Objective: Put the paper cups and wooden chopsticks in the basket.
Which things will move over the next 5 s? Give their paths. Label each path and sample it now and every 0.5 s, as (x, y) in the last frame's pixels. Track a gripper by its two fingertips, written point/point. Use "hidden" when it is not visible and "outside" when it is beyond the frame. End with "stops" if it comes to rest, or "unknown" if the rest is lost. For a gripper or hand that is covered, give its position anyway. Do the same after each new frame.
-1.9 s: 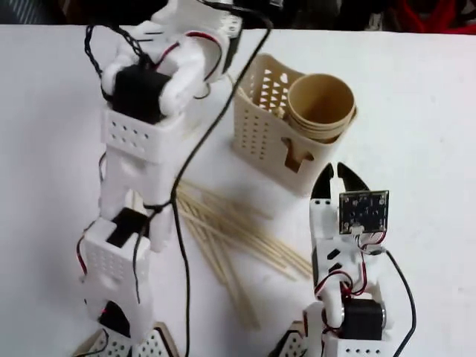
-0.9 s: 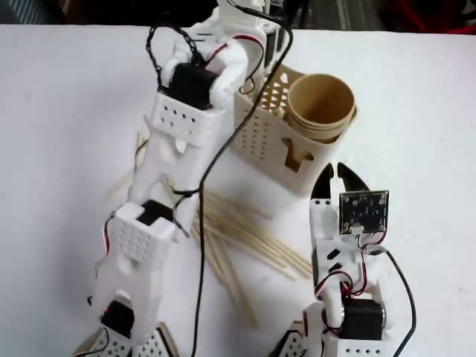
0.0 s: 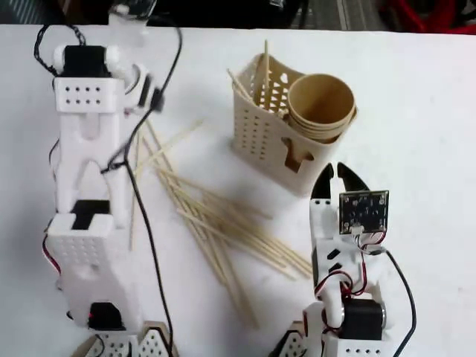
wooden chopstick: (156, 158) (156, 158) (157, 157) (153, 153) (150, 139) (181, 106) (211, 72) (234, 68) (256, 72) (260, 92) (260, 97)
wooden chopstick: (135, 191) (135, 191) (135, 191) (133, 186) (129, 175) hidden hidden hidden hidden (258, 109) (258, 109)
left gripper: (123, 125)/(144, 128) (123, 162)/(148, 161) (129, 170)/(150, 173) (134, 167)/(146, 171) (141, 152)/(149, 155) (175, 110)/(182, 114) (208, 69)/(215, 74) (234, 59)/(243, 65) (257, 57)/(270, 63) (239, 47)/(261, 55) (144, 59)/(169, 65)
right gripper: (330, 163)/(339, 162) (330, 163)/(339, 162) (330, 163)/(339, 162) (330, 163)/(339, 162) (330, 163)/(339, 162) (330, 163)/(339, 162) (330, 163)/(339, 162) (330, 163)/(339, 162) (330, 163)/(339, 162) (330, 163)/(339, 162) (319, 166)/(329, 163)

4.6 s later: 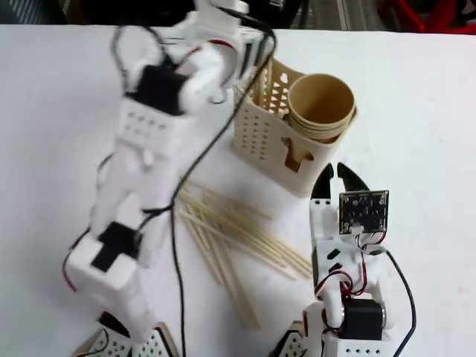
wooden chopstick: (228, 226) (228, 226) (228, 226) (228, 226) (228, 226) (228, 226) (227, 225) (225, 222) (225, 221) (223, 219) (215, 202)
left gripper: (232, 45)/(256, 52) (122, 63)/(147, 68) (49, 86)/(76, 88) (50, 137)/(75, 137) (73, 189)/(93, 189) (86, 224)/(102, 224) stops
right gripper: (330, 163)/(339, 162) (316, 167)/(327, 164) (270, 194)/(281, 185) (230, 214)/(244, 198) (217, 223)/(231, 203) (209, 232)/(224, 210) (206, 230)/(220, 210) (204, 225)/(215, 209) (206, 221)/(212, 210) (206, 216)/(211, 207) (209, 205)/(215, 197)

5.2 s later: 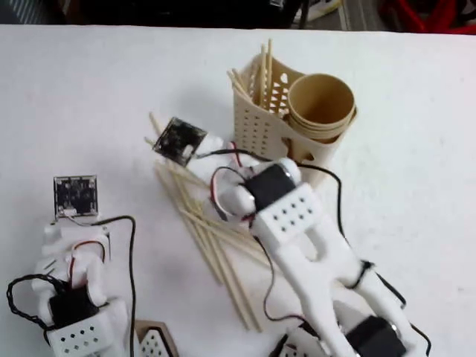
wooden chopstick: (208, 186) (207, 100) (248, 52) (257, 69) (257, 93) (263, 105) stops
wooden chopstick: (251, 238) (251, 238) (251, 238) (251, 238) (251, 238) (251, 238) (251, 238) (251, 238) (250, 238) (248, 239) (239, 225)
wooden chopstick: (271, 245) (271, 259) (271, 259) (271, 259) (271, 259) (271, 259) (271, 259) (271, 259) (271, 258) (272, 257) (265, 245)
right gripper: (213, 196)/(219, 188) (214, 119)/(222, 114) (237, 31)/(246, 30) (248, 45)/(261, 42) (250, 57)/(269, 52) (263, 95)/(283, 88) (248, 184)/(266, 173) (244, 235)/(260, 219) (242, 253)/(256, 237) (238, 243)/(246, 233) (237, 230)/(242, 222)

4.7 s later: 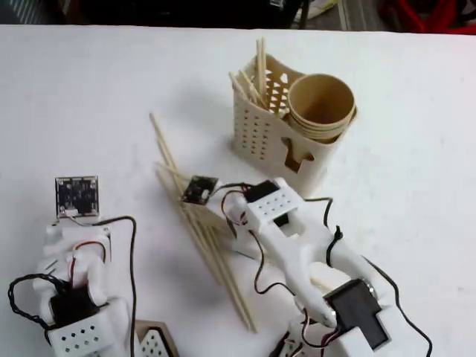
wooden chopstick: (247, 239) (234, 216) (223, 125) (249, 58) (268, 41) (263, 65) (262, 91) stops
wooden chopstick: (272, 257) (260, 237) (251, 152) (261, 82) (272, 59) (265, 78) (260, 101) stops
left gripper: (86, 228)/(103, 228) (86, 228)/(103, 228) (86, 228)/(103, 228) (86, 228)/(103, 228) (86, 228)/(103, 228) (86, 228)/(103, 228) (86, 227)/(103, 227) (86, 225)/(104, 226) (111, 204)/(133, 207) (142, 187)/(167, 192) (155, 193)/(182, 198)
right gripper: (237, 239)/(242, 231) (237, 223)/(242, 216) (228, 140)/(235, 133) (241, 46)/(250, 43) (259, 23)/(269, 21) (259, 45)/(272, 42) (269, 78)/(288, 73) (277, 172)/(294, 166) (293, 179)/(309, 175) (309, 176)/(325, 173) (309, 176)/(325, 173)

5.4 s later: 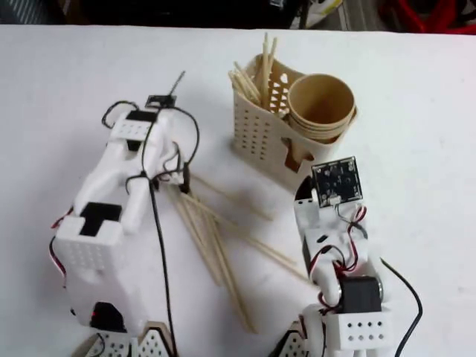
wooden chopstick: (188, 226) (162, 222) (142, 214) (123, 204) (104, 195) (138, 112) (210, 60) (250, 62) (274, 78) (275, 104) (274, 109)
wooden chopstick: (184, 196) (166, 196) (151, 188) (136, 177) (123, 164) (149, 71) (222, 37) (256, 44) (272, 66) (264, 98) (262, 106)
left gripper: (158, 190)/(186, 193) (161, 190)/(173, 193) (149, 185)/(157, 188) (134, 177)/(142, 180) (120, 165)/(127, 169) (144, 77)/(152, 80) (219, 31)/(227, 36) (253, 41)/(262, 47) (263, 47)/(279, 55) (206, 62)/(235, 72) (115, 108)/(146, 112)
right gripper: (309, 176)/(325, 173) (309, 176)/(325, 173) (309, 176)/(325, 173) (309, 176)/(325, 173) (309, 176)/(325, 173) (309, 176)/(325, 173) (309, 176)/(325, 173) (309, 176)/(325, 173) (309, 176)/(325, 173) (309, 176)/(325, 173) (292, 189)/(308, 184)

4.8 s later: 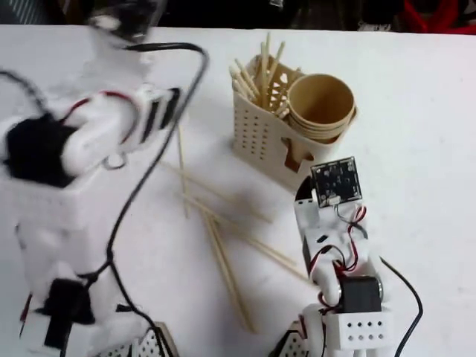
wooden chopstick: (239, 230) (239, 230) (239, 230) (239, 230) (240, 225) (239, 213) (232, 199) (247, 120) (262, 41) (264, 84) (263, 102)
left gripper: (145, 86)/(177, 93) (71, 141)/(100, 141) (74, 182)/(99, 178) (82, 198)/(104, 195) (89, 212)/(109, 208) stops
right gripper: (309, 176)/(325, 173) (267, 209)/(282, 200) (239, 227)/(253, 213) (226, 229)/(239, 212) (216, 225)/(228, 207) (211, 201)/(217, 192) (213, 192)/(219, 184) (230, 101)/(238, 96) (248, 10)/(257, 7) (248, 31)/(270, 26) (241, 96)/(263, 87)

